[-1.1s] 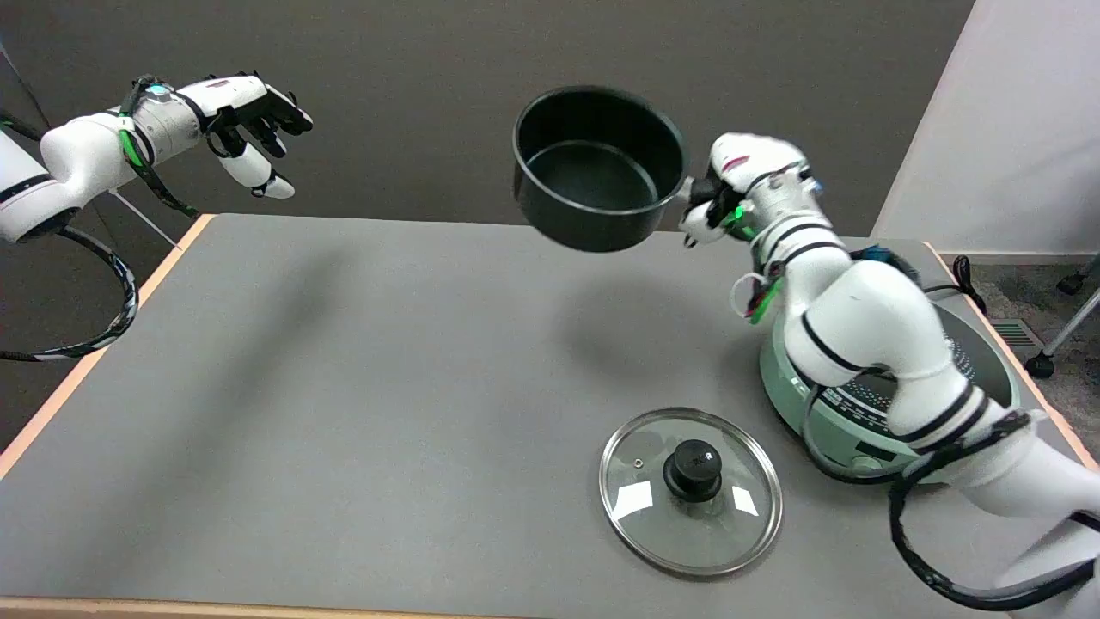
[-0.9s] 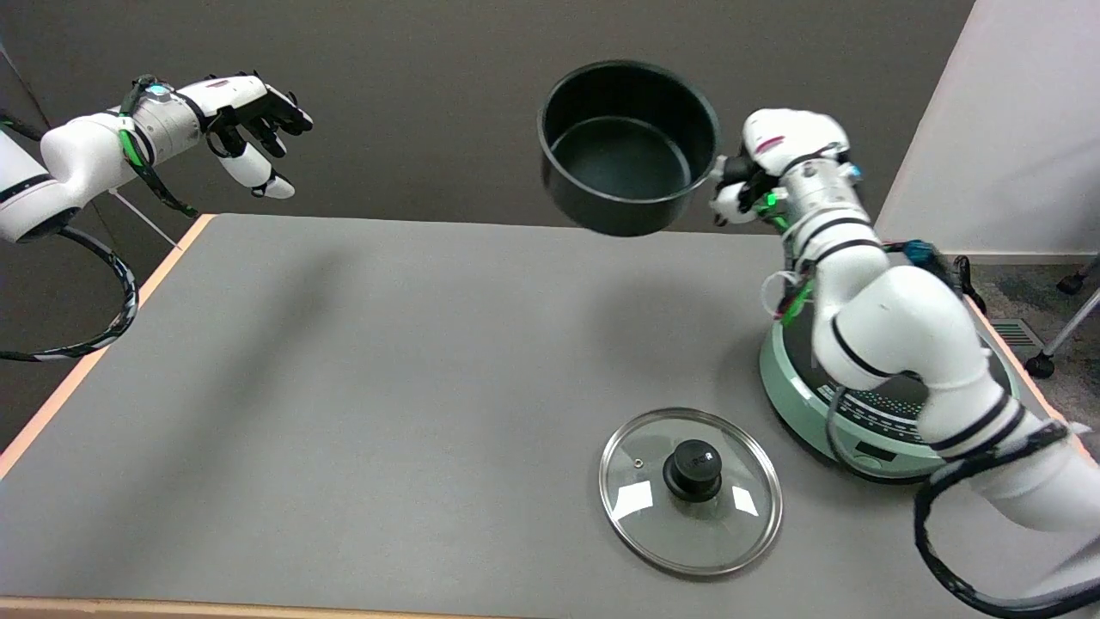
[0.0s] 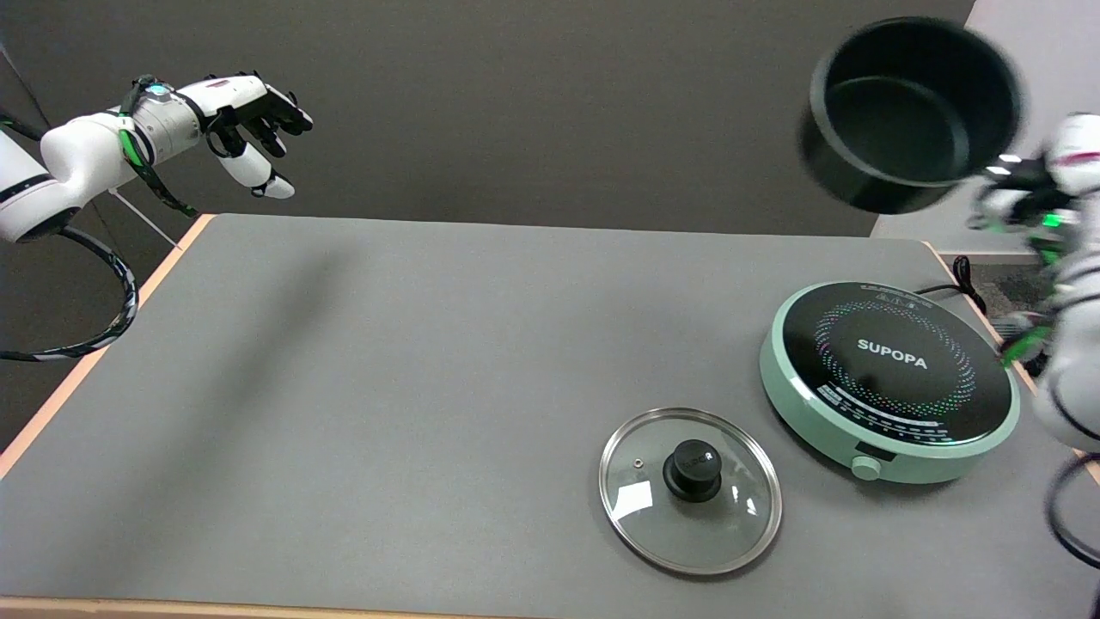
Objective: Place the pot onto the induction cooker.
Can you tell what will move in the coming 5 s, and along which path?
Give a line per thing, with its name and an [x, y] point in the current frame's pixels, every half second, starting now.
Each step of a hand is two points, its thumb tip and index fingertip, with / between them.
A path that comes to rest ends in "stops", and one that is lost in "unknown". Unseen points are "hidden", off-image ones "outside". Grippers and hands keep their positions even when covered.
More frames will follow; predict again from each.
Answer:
black saucepan: [914, 115] [1069, 134] [1098, 168] [1052, 194] [1026, 225] [1008, 257] [987, 283] [968, 294] [946, 304] [938, 311] [934, 318]
right robot hand: [983, 203]/[1004, 175] outside outside outside outside outside outside [1077, 366]/[1091, 341] [1049, 374]/[1066, 345] [1042, 379]/[1060, 350] [1039, 384]/[1056, 355]

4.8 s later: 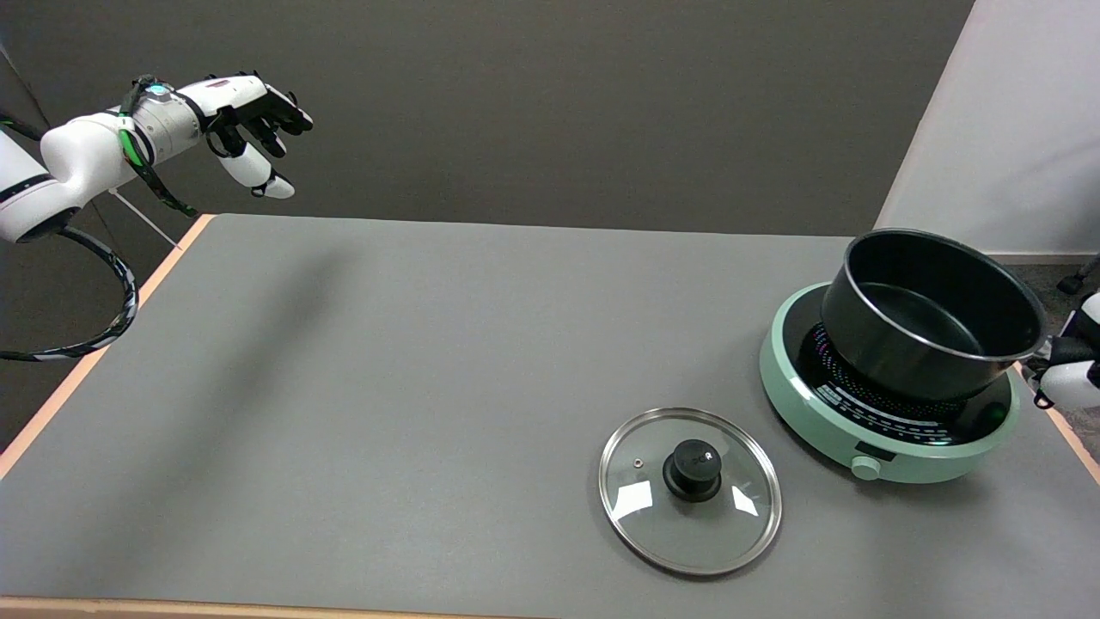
right robot hand: [1042, 382]/[1059, 352] [1035, 387]/[1052, 358] [1031, 387]/[1048, 358] [1031, 387]/[1048, 358] [1030, 387]/[1047, 358] [1028, 385]/[1045, 356] [1025, 386]/[1043, 355] [1030, 400]/[1040, 347] [1043, 424]/[1036, 324] [1048, 399]/[1045, 277] [1023, 340]/[1031, 172]

